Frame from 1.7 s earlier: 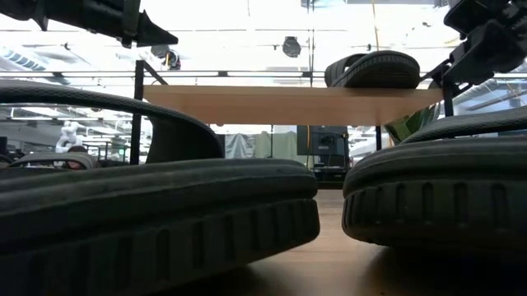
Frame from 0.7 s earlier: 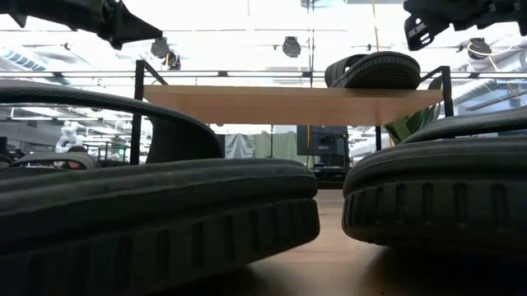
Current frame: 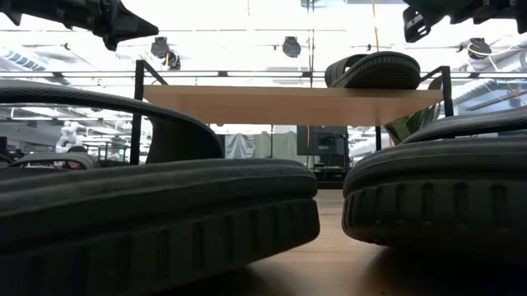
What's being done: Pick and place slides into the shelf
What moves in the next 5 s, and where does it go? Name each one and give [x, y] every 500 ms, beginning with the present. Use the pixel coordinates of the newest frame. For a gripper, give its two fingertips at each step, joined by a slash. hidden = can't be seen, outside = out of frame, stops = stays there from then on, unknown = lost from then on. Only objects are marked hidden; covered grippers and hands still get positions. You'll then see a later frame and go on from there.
black slide sandal: [53, 174] [53, 174] [53, 174] [53, 174] [53, 174] [53, 174] [53, 174] [53, 174] [56, 173] [70, 146] [103, 69]
robot's left gripper: [160, 33]/[160, 32] [160, 33]/[160, 32] [160, 29]/[160, 29] [158, 30]/[158, 30] [115, 110]/[118, 106] [76, 135]/[79, 126] [64, 150]/[73, 139] [57, 165]/[69, 153] [58, 170]/[61, 161] [75, 131]/[75, 131] [101, 58]/[101, 58]
robot's right gripper: outside outside [396, 3]/[396, 3] [395, 2]/[395, 2] [388, 5]/[388, 5] [388, 3]/[388, 3] [387, 1]/[387, 1] [387, 1]/[387, 1] [387, 1]/[387, 1] outside outside

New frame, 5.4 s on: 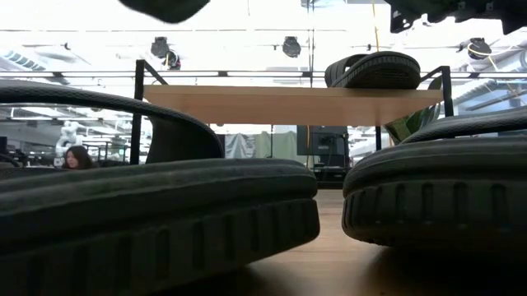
black slide sandal: [163, 2] [217, 4] [227, 21] [231, 44] [232, 61] [231, 67] [229, 72] stops
robot's left gripper: outside outside [216, 4]/[216, 4] [223, 29]/[223, 29] [226, 50]/[226, 50] [225, 71]/[224, 68] [231, 83]/[223, 70] [232, 83]/[220, 69] [229, 60]/[222, 56] [242, 10]/[241, 10] outside

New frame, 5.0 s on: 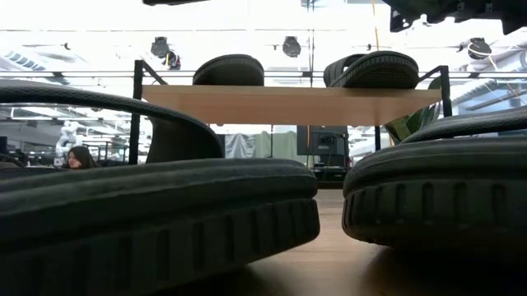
robot's left gripper: outside [166, 2]/[166, 2] [148, 29]/[148, 29] [134, 27]/[134, 27] [135, 27]/[134, 27] [136, 34]/[136, 34] [140, 40]/[140, 40] [140, 41]/[140, 41] [140, 45]/[139, 44] stops
robot's right gripper: outside outside [375, 4]/[375, 4] outside outside outside outside outside outside outside outside

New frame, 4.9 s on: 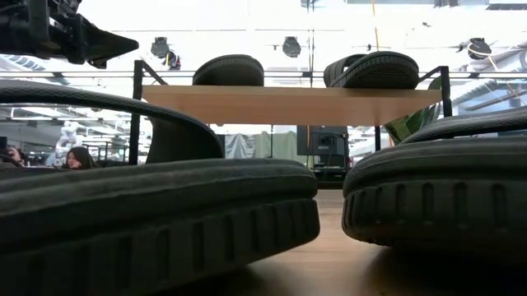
black slide sandal: [457, 186] [457, 186] [457, 186] [457, 186] [457, 186] [457, 186] [457, 186] [457, 186] [457, 186] [457, 186] [459, 175]
robot's left gripper: [138, 45]/[138, 45] [132, 57]/[131, 57] [132, 50]/[131, 50] [168, 19]/[168, 19] outside outside outside outside [461, 21]/[525, 15] outside [480, 94]/[512, 149]

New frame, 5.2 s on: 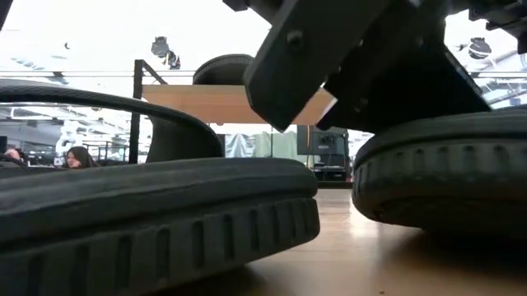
black slide sandal: [461, 168] [443, 126] [424, 84] [380, 66] [369, 118] [400, 154] [417, 177] [421, 181] stops
robot's left gripper: [475, 88]/[500, 143] [461, 129]/[467, 147] [440, 56]/[440, 56] outside [342, 88]/[342, 88] [377, 128]/[377, 128] [389, 143]/[412, 144] [437, 73]/[462, 62] [388, 126]/[388, 126] [359, 174]/[359, 174] [373, 182]/[373, 182]

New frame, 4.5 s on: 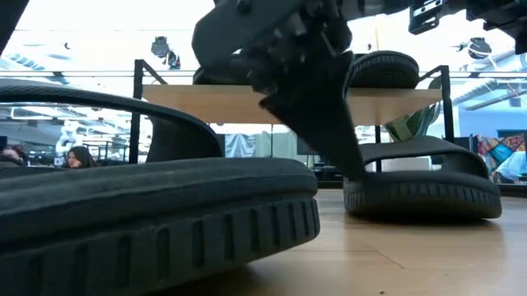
black slide sandal: [422, 181] [424, 181] [425, 180] [426, 180] [425, 180] [420, 180] [405, 179] [393, 178] stops
robot's left gripper: [359, 174]/[359, 174] [373, 182]/[373, 182] [396, 169]/[396, 169] [386, 175]/[386, 175] [408, 173]/[408, 173] [474, 197]/[474, 197] [441, 181]/[441, 181] [418, 178]/[418, 178] [512, 70]/[512, 70] outside outside

